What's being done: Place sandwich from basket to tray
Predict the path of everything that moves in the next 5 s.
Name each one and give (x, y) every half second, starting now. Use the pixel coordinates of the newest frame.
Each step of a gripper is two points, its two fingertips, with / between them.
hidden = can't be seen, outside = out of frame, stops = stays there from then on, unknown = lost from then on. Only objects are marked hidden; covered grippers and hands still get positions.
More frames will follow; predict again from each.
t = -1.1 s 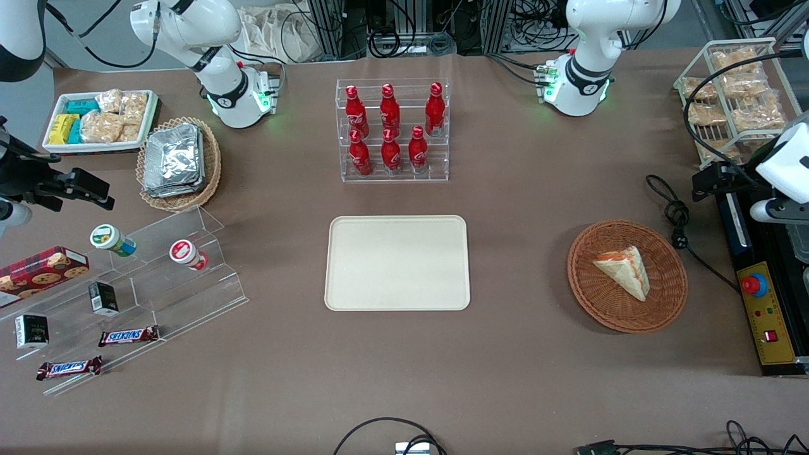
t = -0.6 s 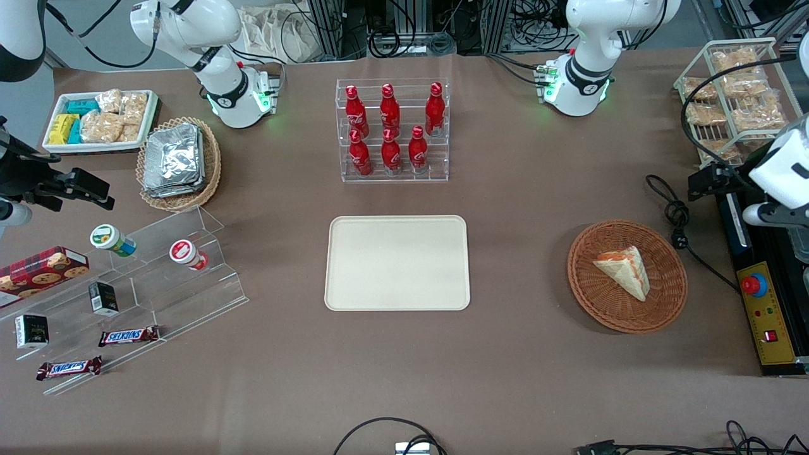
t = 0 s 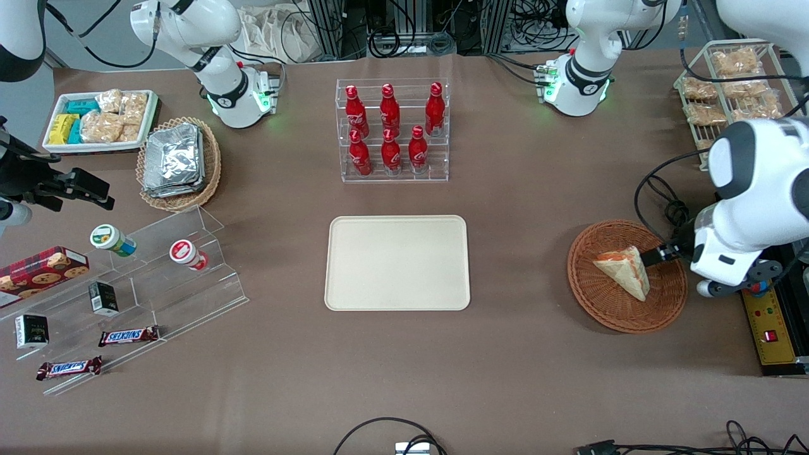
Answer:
triangular sandwich: (626, 270) (626, 272) (626, 273) (627, 273) (614, 265) (558, 250) (480, 241) (463, 245) (454, 251) (445, 257) (445, 257)
gripper: (647, 258)/(686, 244) (634, 270)/(661, 248) (622, 270)/(644, 247) (619, 271)/(633, 256) (621, 261)/(631, 253) (548, 229)/(556, 226) (471, 214)/(478, 213) (453, 233)/(460, 232) (449, 239)/(455, 238) (438, 242)/(448, 240) (432, 249)/(465, 244)

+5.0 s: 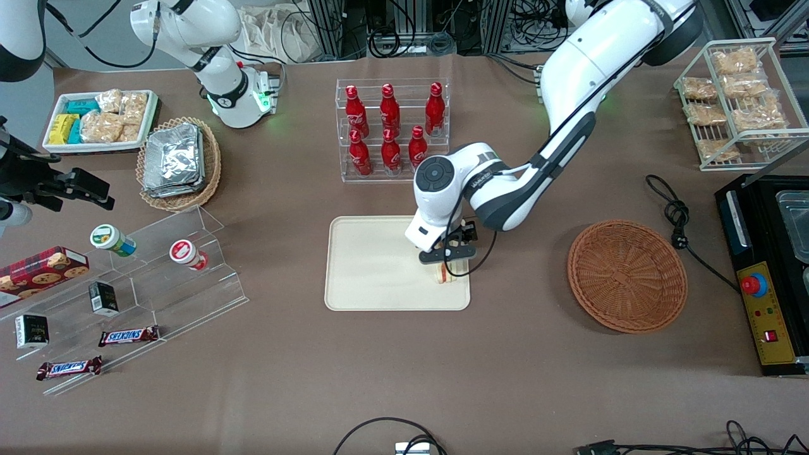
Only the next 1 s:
gripper: (432, 249)/(464, 244) (482, 252)/(522, 244) (594, 234)/(641, 231)

